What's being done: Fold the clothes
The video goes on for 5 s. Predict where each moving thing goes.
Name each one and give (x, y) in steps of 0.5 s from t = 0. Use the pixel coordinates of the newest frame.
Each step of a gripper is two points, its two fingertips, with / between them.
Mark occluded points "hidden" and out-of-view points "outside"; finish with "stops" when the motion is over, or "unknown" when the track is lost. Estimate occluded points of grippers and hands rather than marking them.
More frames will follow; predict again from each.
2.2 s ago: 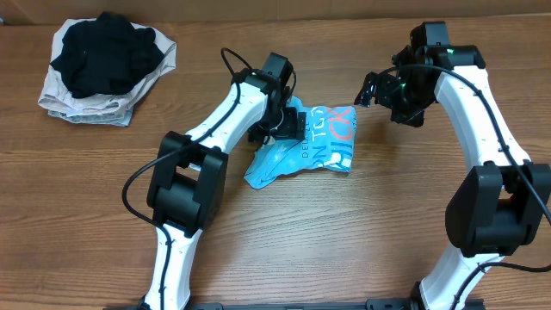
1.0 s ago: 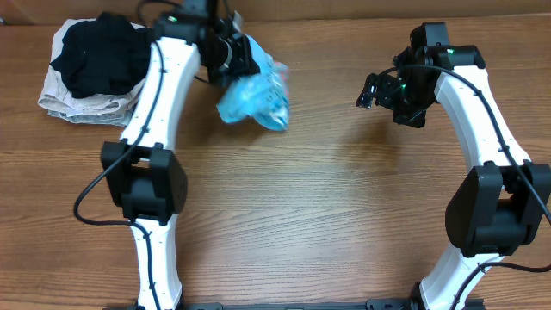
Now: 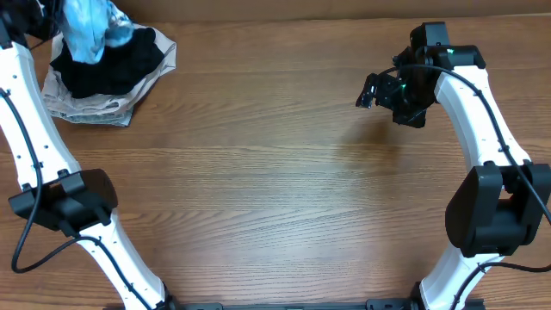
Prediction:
light blue printed T-shirt: (92, 24) (81, 16) (101, 11) (91, 38) (85, 47) (84, 52) (82, 56) stops
robot's left gripper: outside outside outside (63, 33)/(63, 32) (63, 98)/(85, 62) (51, 48)/(85, 24) (83, 27)/(124, 18) (98, 51)/(135, 43) (100, 46)/(138, 38) outside outside
robot's right gripper: (358, 105)/(393, 119) (358, 106)/(394, 121) (358, 109)/(394, 123) (358, 107)/(394, 122) (358, 106)/(393, 120) (358, 105)/(393, 119) (358, 105)/(393, 119) (358, 105)/(393, 119) (360, 95)/(396, 109) (388, 52)/(432, 68) (421, 52)/(477, 65)

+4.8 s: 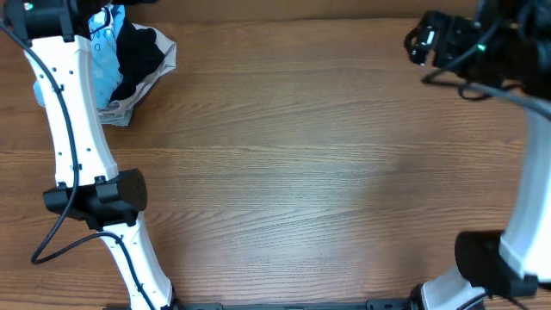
robot's left gripper: outside outside outside outside outside outside outside outside outside outside (123, 63)/(170, 59)
robot's right gripper: (407, 44)/(458, 60) (441, 66)/(501, 77) (439, 67)/(505, 66) (443, 29)/(518, 13) (402, 88)/(460, 71) (383, 159)/(430, 147) (375, 183)/(416, 173) stops

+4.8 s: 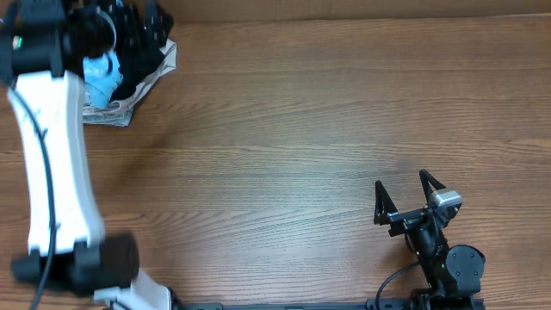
robot's left gripper: (125, 29)/(170, 26) (120, 121)/(170, 117) (137, 159)/(183, 158) (143, 180)/(189, 180) (146, 183)/(191, 184) (151, 180)/(197, 185) stops

